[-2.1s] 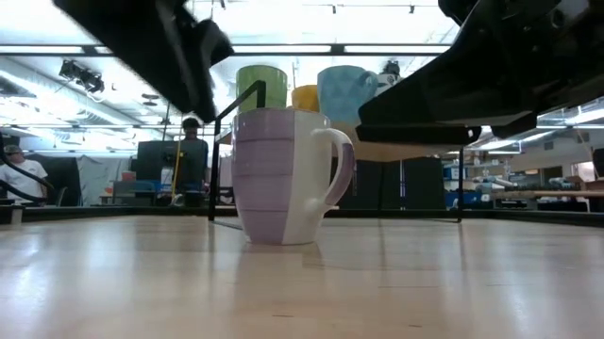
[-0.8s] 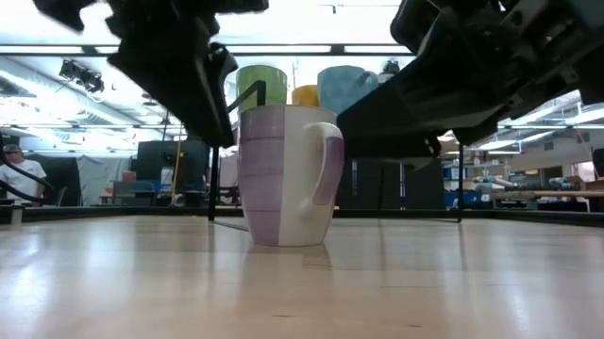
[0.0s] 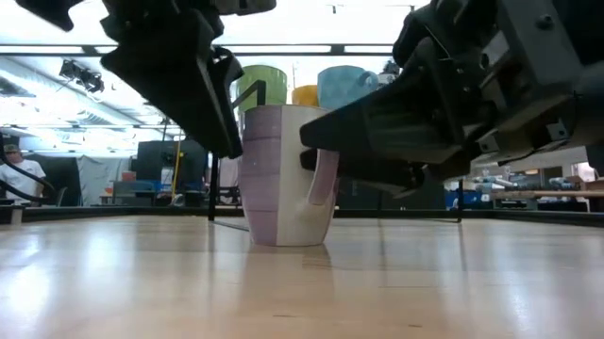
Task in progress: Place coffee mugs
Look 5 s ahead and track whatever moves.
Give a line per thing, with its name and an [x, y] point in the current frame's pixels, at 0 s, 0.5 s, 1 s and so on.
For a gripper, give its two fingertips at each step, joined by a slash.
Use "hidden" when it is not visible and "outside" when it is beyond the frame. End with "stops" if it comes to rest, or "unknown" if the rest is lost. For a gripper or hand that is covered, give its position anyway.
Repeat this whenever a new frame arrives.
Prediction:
purple and white mug: [289, 175] [284, 175] [282, 175] [287, 172] [292, 174] [315, 147] [331, 70] [311, 44] [293, 57] [287, 72] [287, 77]
robot's left gripper: [239, 159]/[229, 156] [250, 156]/[241, 153] [282, 152]/[273, 146] [221, 168]/[196, 161] [188, 173]/[162, 165] [232, 116]/[211, 97] [274, 41]/[248, 1] outside outside stops
robot's right gripper: [302, 134]/[302, 158] [290, 136]/[291, 160] [274, 140]/[278, 162] [276, 162]/[279, 169] [283, 167]/[283, 168] [312, 142]/[311, 142] [339, 62]/[337, 63] [301, 9]/[300, 12] [279, 30]/[280, 31] [275, 55]/[275, 57] [275, 56]/[275, 59]

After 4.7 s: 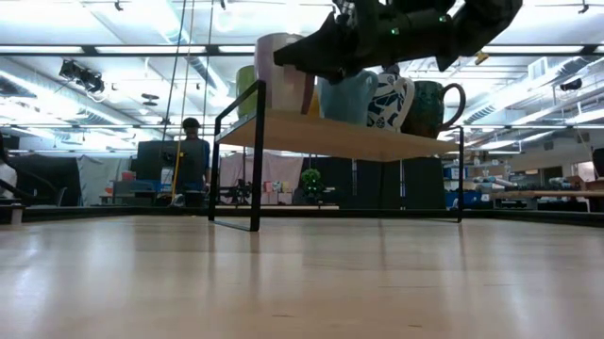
robot's right gripper: [275, 55]/[275, 57] [275, 56]/[275, 60] [276, 64]/[278, 68] [278, 64]/[282, 70] [296, 55]/[303, 59] [307, 65]/[315, 65] [325, 65]/[336, 62] [350, 34]/[356, 38] [406, 27]/[406, 37] [443, 39]/[440, 52] [459, 50]/[454, 64]

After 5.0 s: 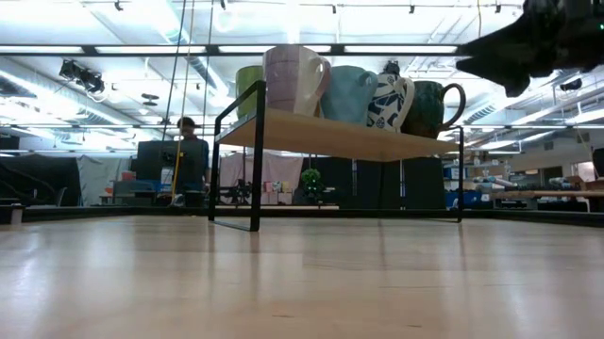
robot's left gripper: outside outside outside outside [155, 44]/[149, 29] [159, 58]/[151, 44] [157, 62]/[148, 48] stops
robot's right gripper: [459, 50]/[454, 64] [470, 63]/[464, 77] [469, 59]/[466, 73] [478, 36]/[477, 47] [480, 31]/[479, 43] stops

